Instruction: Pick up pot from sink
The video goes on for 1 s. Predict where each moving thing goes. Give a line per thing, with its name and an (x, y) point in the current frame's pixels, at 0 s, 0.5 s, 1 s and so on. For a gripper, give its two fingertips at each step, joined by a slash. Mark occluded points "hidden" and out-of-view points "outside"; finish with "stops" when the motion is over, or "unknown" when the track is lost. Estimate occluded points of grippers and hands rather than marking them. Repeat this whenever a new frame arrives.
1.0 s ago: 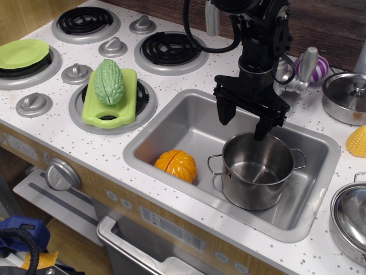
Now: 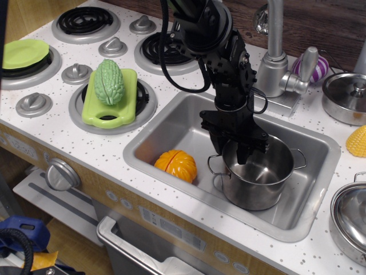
steel two-handled pot: (257, 171) (259, 171) (277, 150)
black robot gripper: (221, 154)/(241, 163) (223, 156)/(233, 161) (240, 129)/(249, 133)

